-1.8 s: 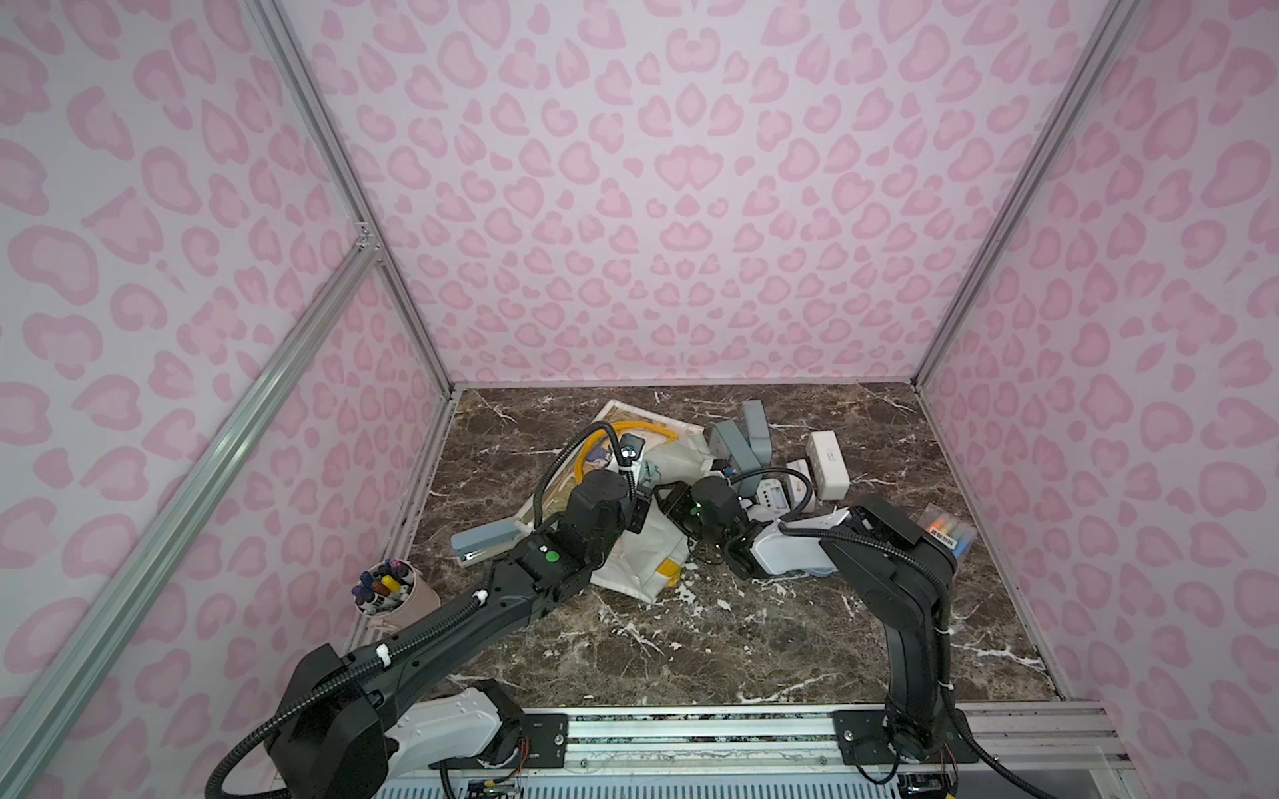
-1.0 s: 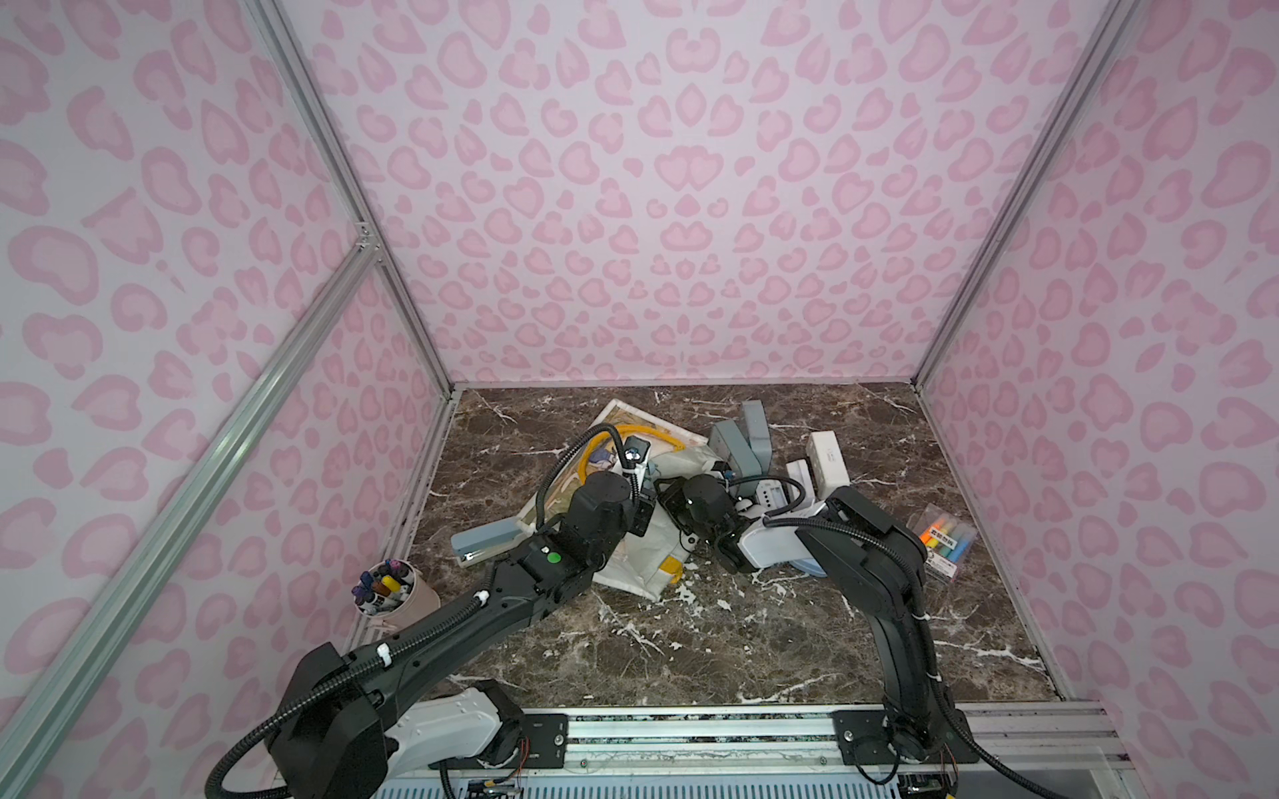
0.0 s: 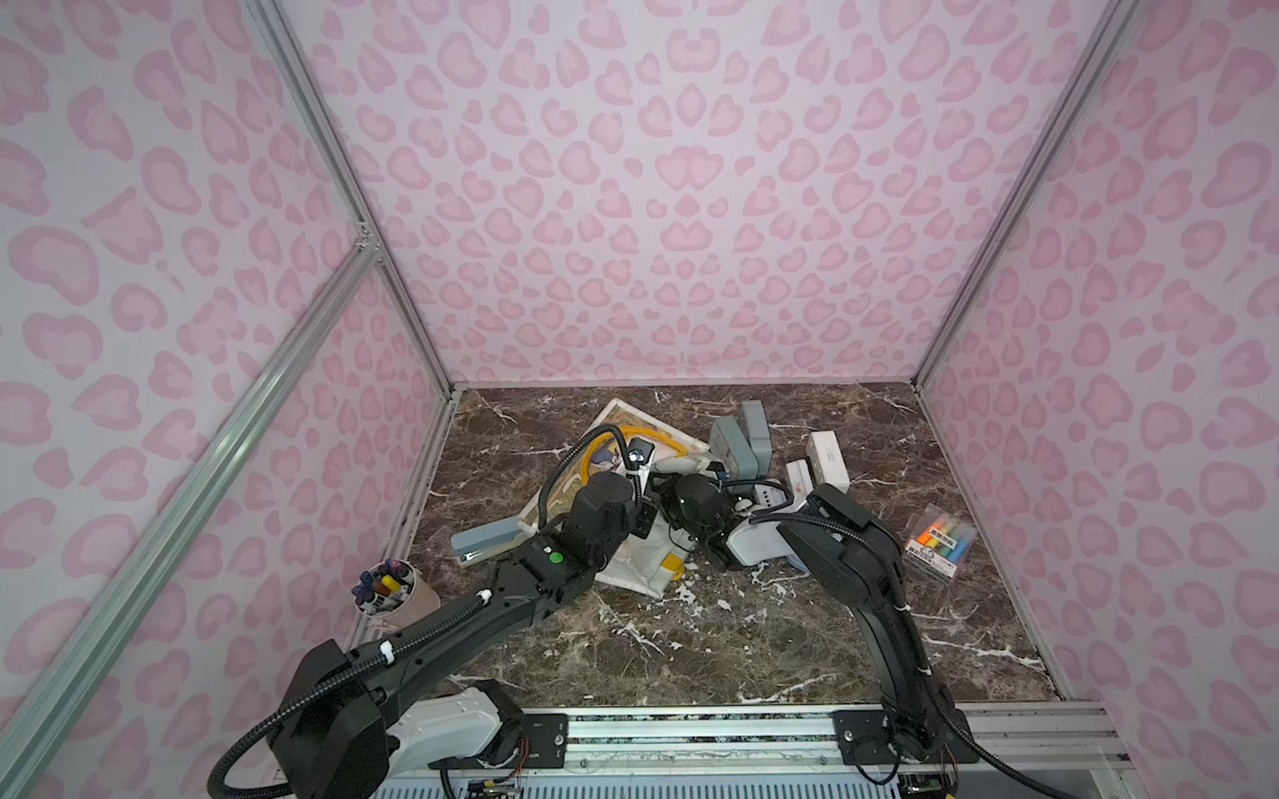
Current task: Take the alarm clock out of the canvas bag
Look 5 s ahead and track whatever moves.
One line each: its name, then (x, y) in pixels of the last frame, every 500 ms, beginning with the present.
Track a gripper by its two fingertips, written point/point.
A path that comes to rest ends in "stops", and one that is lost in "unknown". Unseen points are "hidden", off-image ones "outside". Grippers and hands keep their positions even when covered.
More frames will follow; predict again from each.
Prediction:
light blue twin-bell alarm clock: hidden hidden hidden hidden hidden (642, 471) (645, 473) (656, 476) (672, 477) (703, 477) (769, 495)
robot's left gripper: (644, 475)/(646, 476) (644, 476)/(646, 477) (642, 475)/(644, 476) (641, 471)/(643, 472) (637, 468)/(639, 469) (634, 466)/(636, 466) (632, 464)/(633, 464) (626, 461)/(628, 461) (620, 462)/(623, 462) stops
robot's right gripper: (651, 474)/(657, 486) (650, 474)/(654, 481) (650, 473)/(650, 474) (649, 470)/(649, 471) (647, 464)/(647, 465) (654, 465)/(654, 466) (662, 463)/(662, 464) (674, 469)/(675, 470) (699, 473)/(700, 474) (728, 464)/(729, 464) (810, 466)/(810, 466)

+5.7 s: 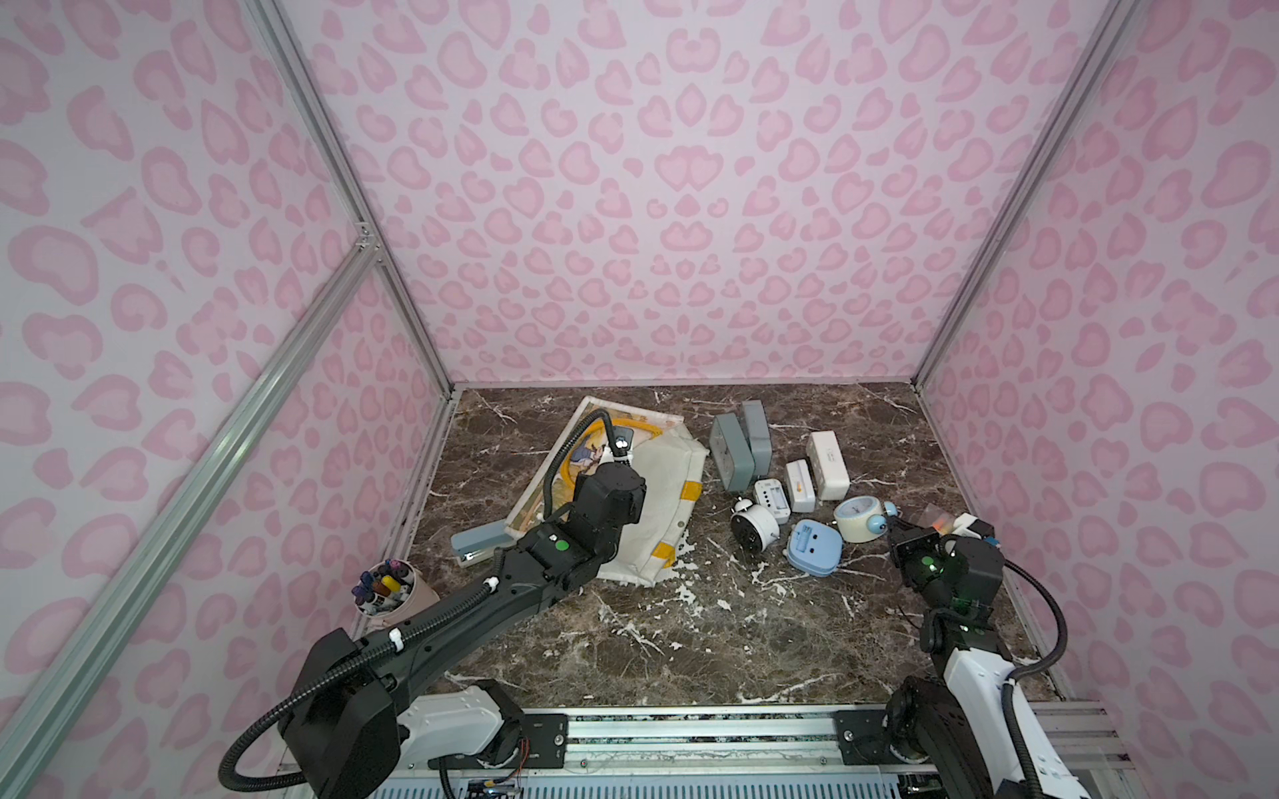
robot's right gripper: (890, 518)/(890, 519) (894, 530)/(894, 531) (893, 536)/(893, 537) (891, 539)/(891, 540) (883, 536)/(890, 559) (886, 520)/(898, 549) (799, 498)/(820, 515) (685, 511)/(704, 511) (617, 558)/(632, 547) (606, 569)/(621, 555) (626, 515)/(647, 506)

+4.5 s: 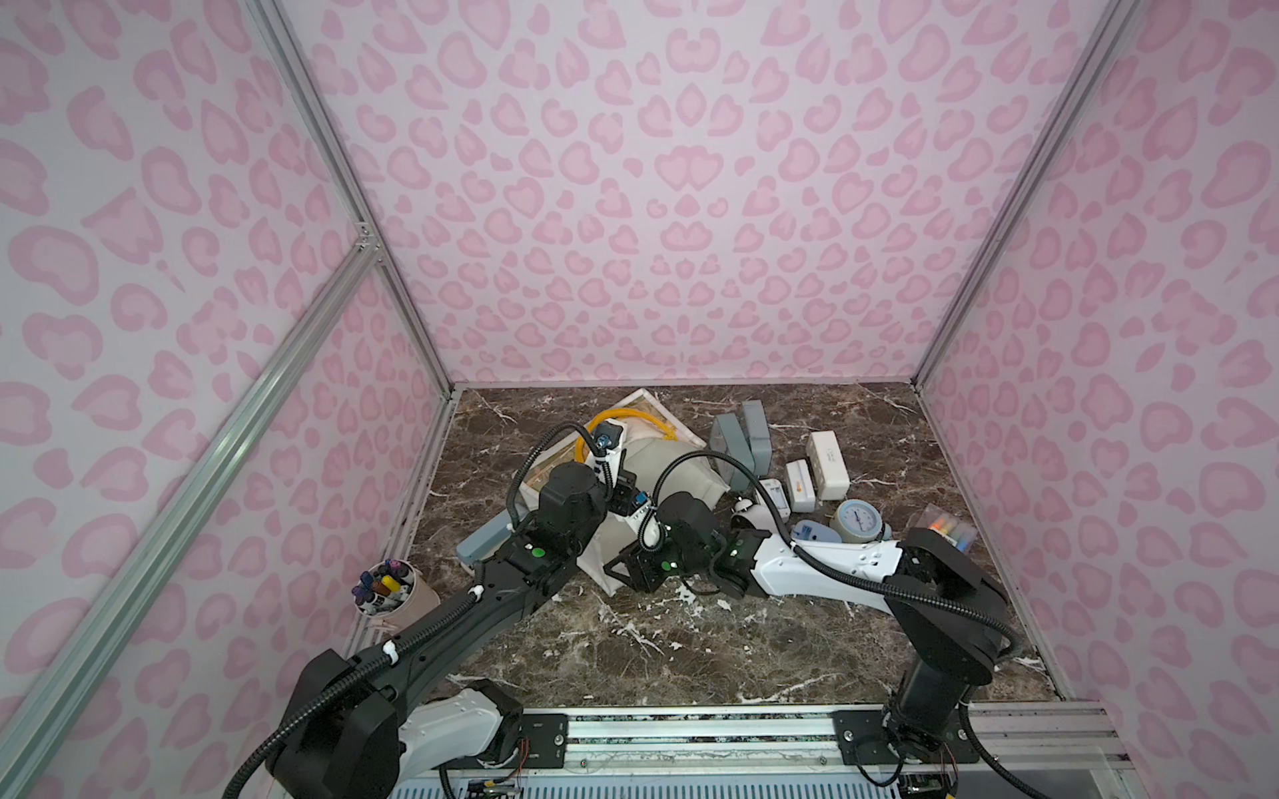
cream canvas bag with yellow handles: (624, 485) (626, 475) (627, 485) (626, 473) (632, 467) (646, 467) (643, 457) (643, 461) (645, 471) (640, 464) (633, 460)
robot's left gripper: (624, 451)/(626, 452) (627, 457)/(629, 458) (630, 453)/(632, 454) (640, 444)/(642, 445) (656, 446)/(658, 447) (671, 444)/(673, 445) (677, 451)/(679, 452) (673, 455)/(674, 456) (646, 451)/(648, 452) (630, 442)/(632, 443) (618, 422)/(620, 423)
robot's right gripper: (606, 569)/(621, 555) (626, 515)/(647, 506) (634, 502)/(653, 495) (616, 503)/(640, 498) (610, 497)/(638, 504) (602, 481)/(624, 498) (597, 461)/(606, 475) (595, 454)/(601, 465) (600, 455)/(603, 462) (601, 457)/(606, 463) (605, 451)/(612, 455)

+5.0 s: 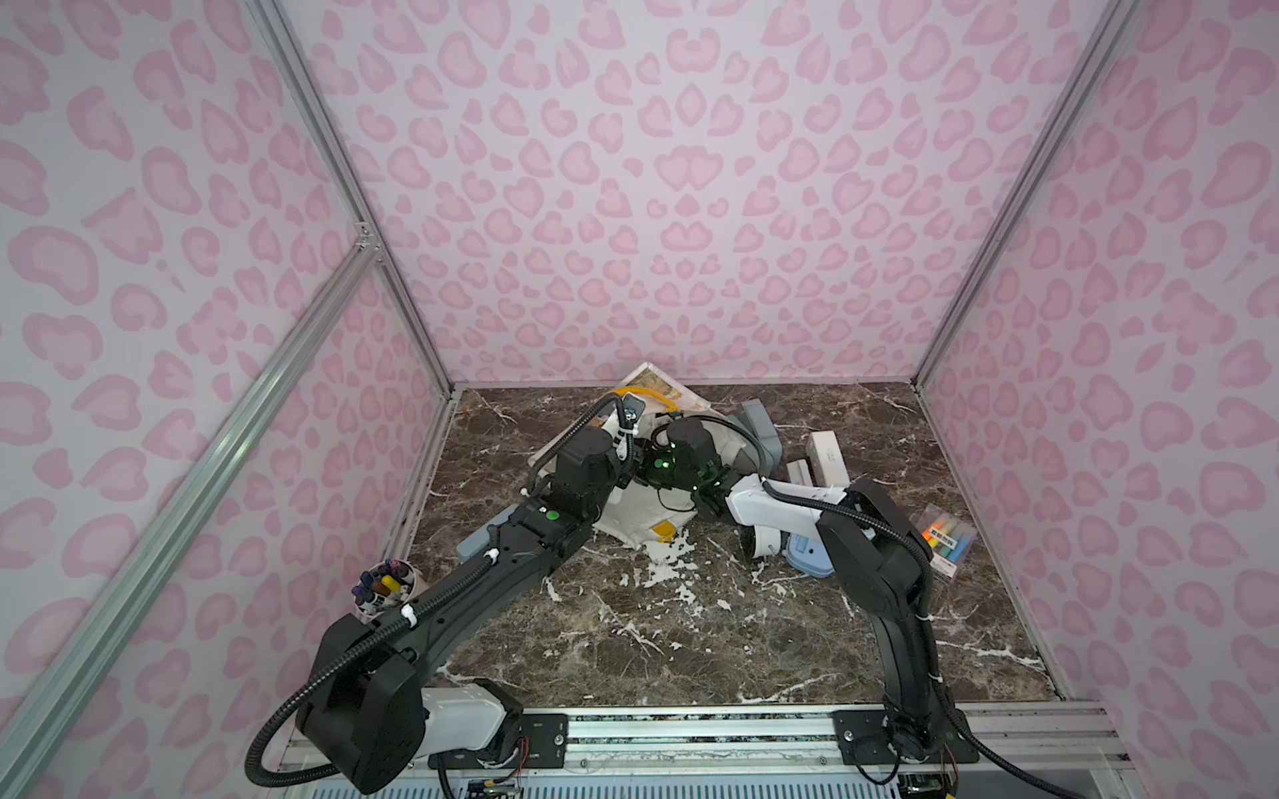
cream canvas bag with yellow handles: (633, 459) (622, 461) (621, 458) (612, 451) (608, 447) (608, 446) (608, 445) (608, 445) (609, 443) (618, 434) (640, 427)
small white rectangular clock: hidden (647, 481) (685, 509) (703, 525) (707, 532) (710, 529) (714, 527) stops
robot's left gripper: (618, 424)/(620, 425) (605, 411)/(606, 412) (594, 393)/(596, 393) (580, 377)/(582, 378) (574, 367)/(576, 368) (574, 366)/(576, 366) (574, 365)/(577, 366) (575, 365)/(577, 366) (575, 364)/(577, 364) (577, 365)/(579, 365) (577, 378)/(580, 378)
robot's right gripper: (604, 451)/(611, 456) (636, 453)/(644, 456) (677, 483)/(685, 485) (691, 503)/(700, 505) (691, 511)/(700, 512) (694, 505)/(708, 506) (694, 482)/(715, 485) (679, 477)/(696, 483) (667, 479)/(678, 485) (672, 456)/(673, 457) (696, 397)/(696, 398)

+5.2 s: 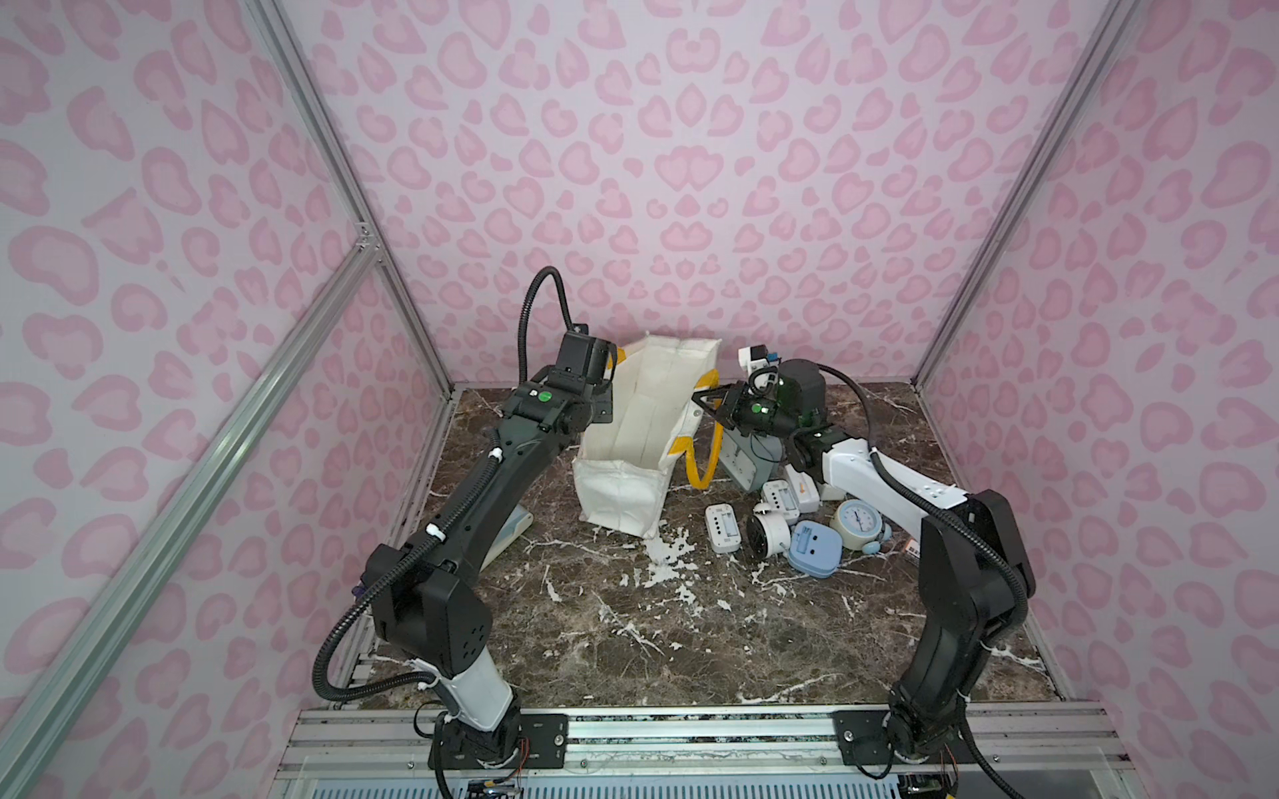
robot's left gripper: (583, 395)/(585, 395) (579, 418)/(596, 418) (555, 416)/(608, 411) (486, 453)/(539, 433) (458, 506)/(511, 481) (455, 520)/(506, 496) (466, 511)/(517, 496) (486, 501)/(534, 493) stops
robot's right gripper: (693, 396)/(694, 396) (693, 404)/(694, 405) (692, 393)/(707, 405) (775, 389)/(808, 398) (880, 493)/(933, 509) (848, 498)/(900, 506) (851, 481)/(902, 489) stops

